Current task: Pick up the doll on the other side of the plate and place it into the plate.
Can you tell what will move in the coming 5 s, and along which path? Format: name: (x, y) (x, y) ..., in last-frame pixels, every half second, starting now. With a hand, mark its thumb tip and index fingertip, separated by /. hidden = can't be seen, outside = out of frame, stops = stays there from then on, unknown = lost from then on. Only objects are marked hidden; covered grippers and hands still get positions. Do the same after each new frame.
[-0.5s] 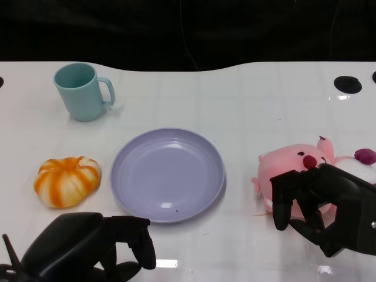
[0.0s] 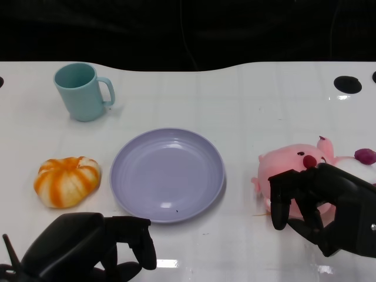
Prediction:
pink plush doll: (316, 179) (316, 179) (316, 179) (316, 179) (316, 179) (316, 179) (316, 179) (313, 176) (308, 176) (305, 172) (286, 154)
right robot hand: (289, 221)/(279, 227) (284, 219)/(266, 206) (279, 216)/(253, 184) (279, 212)/(246, 164) (295, 205)/(264, 150) (312, 198)/(281, 137) (305, 182)/(278, 142) (291, 175)/(274, 142) (282, 173)/(271, 149) (277, 172)/(270, 145) (262, 166)/(254, 126)

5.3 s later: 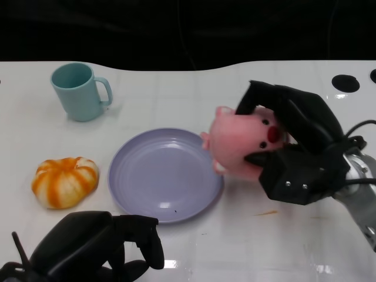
pink plush doll: (266, 145) (209, 127) (188, 142) (168, 156) (170, 149) stops
left robot hand: (147, 264)/(158, 267) (153, 266)/(164, 270) (157, 266)/(168, 269) (161, 266)/(172, 269) (162, 265)/(174, 268) (161, 265)/(172, 268) (157, 265)/(168, 268) (152, 265)/(164, 267) (148, 266)/(159, 268) (145, 267)/(156, 269) (146, 268)/(156, 270)
right robot hand: (246, 158)/(237, 116) (193, 143)/(177, 99) (176, 157)/(152, 107) (160, 171)/(127, 116) (169, 162)/(129, 89) (224, 177)/(181, 101) (248, 192)/(216, 148) (272, 207)/(251, 195) (287, 217)/(273, 220) (295, 224)/(286, 232) (295, 225)/(287, 233)

